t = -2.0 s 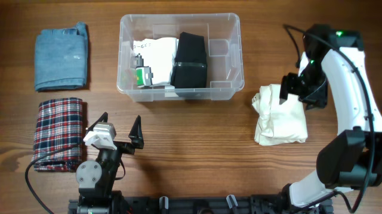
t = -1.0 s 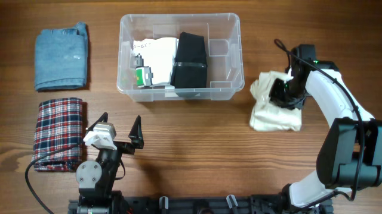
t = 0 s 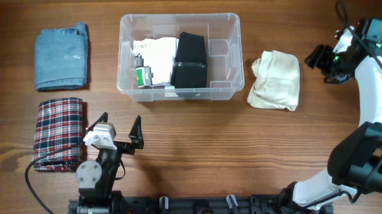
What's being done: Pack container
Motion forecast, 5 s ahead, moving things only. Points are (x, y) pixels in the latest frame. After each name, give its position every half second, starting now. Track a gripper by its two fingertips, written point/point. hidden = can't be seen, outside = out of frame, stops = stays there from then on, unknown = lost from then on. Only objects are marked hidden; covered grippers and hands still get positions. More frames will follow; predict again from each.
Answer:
folded cream cloth: (275, 81) (275, 81) (274, 80) (281, 67) (247, 39) (209, 35) (208, 48) (208, 58) (210, 62) stops
robot's right gripper: (305, 62)/(322, 72) (285, 81)/(303, 87) (282, 83)/(292, 87) (291, 70)/(295, 72) (290, 17)/(294, 18) (225, 29)/(230, 28) (220, 39)/(225, 39) (216, 49)/(231, 51) (219, 31)/(236, 32) (312, 9)/(341, 24) (325, 22)/(352, 38)

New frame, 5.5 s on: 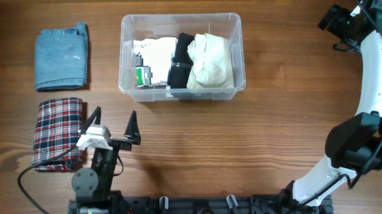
folded plaid cloth: (58, 134) (58, 134) (58, 134) (58, 134) (58, 134) (59, 134) (63, 133) (71, 132) (77, 131) stops
robot's left gripper: (100, 107)/(132, 111) (72, 111)/(107, 105) (27, 129)/(64, 116) (21, 142)/(50, 126) (34, 127)/(61, 122) (33, 134)/(61, 129) (45, 133)/(68, 127) (54, 133)/(74, 125) (50, 132)/(72, 126) (59, 130)/(77, 123) (62, 131)/(78, 120)

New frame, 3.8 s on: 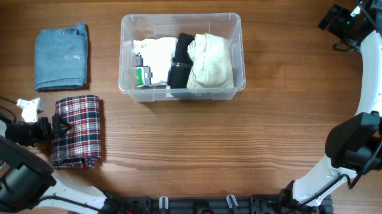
folded plaid cloth: (76, 131) (78, 131) (79, 131) (81, 131) (82, 130) (70, 112) (58, 61) (96, 57) (135, 54) (173, 51) (175, 52)
robot's left gripper: (49, 133)/(71, 127) (56, 131)/(76, 124) (61, 131)/(78, 122) (65, 129)/(75, 121) (70, 124)/(70, 124) (58, 102)/(59, 102) (41, 53)/(41, 53) (115, 4)/(116, 4) (167, 19)/(168, 18) (168, 38)/(169, 37) (170, 41)/(171, 39)

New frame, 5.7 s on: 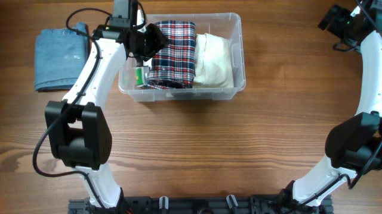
folded blue jeans: (61, 58) (61, 58) (61, 58) (61, 58) (61, 58) (62, 58) (66, 60) (63, 46) (55, 24) (78, 10) (152, 17)
robot's left gripper: (160, 49)/(170, 42) (141, 47)/(159, 36) (68, 22)/(92, 13) outside/(29, 50) (15, 69)/(41, 59) (33, 69)/(56, 60) (46, 77)/(63, 68) (60, 74)/(61, 73) (57, 57)/(58, 57) outside (139, 16)/(140, 15)

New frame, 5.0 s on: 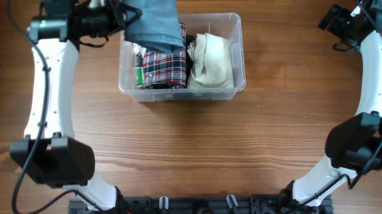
folded blue jeans: (152, 17) (160, 30) (167, 44) (166, 51) (160, 53) (156, 54) (157, 54) stops
robot's left gripper: (139, 16)/(140, 15) (150, 32)/(151, 31) (155, 48)/(157, 47) (143, 58)/(148, 55) (118, 54)/(133, 47) (171, 39)/(171, 39) (178, 48)/(178, 48) (180, 47)/(180, 47) (168, 18)/(168, 18) (170, 34)/(170, 34) (170, 31)/(170, 31)

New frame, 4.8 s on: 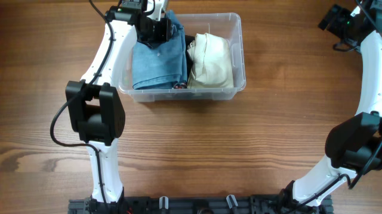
robot's left gripper: (171, 35)/(171, 35) (163, 31)/(163, 31) (169, 71)/(169, 71) (170, 79)/(173, 79) (158, 29)/(178, 32) (153, 26)/(181, 26) (150, 40)/(178, 39) (110, 64)/(145, 66) (95, 101)/(130, 103) (99, 110)/(132, 113) (103, 112)/(132, 112)

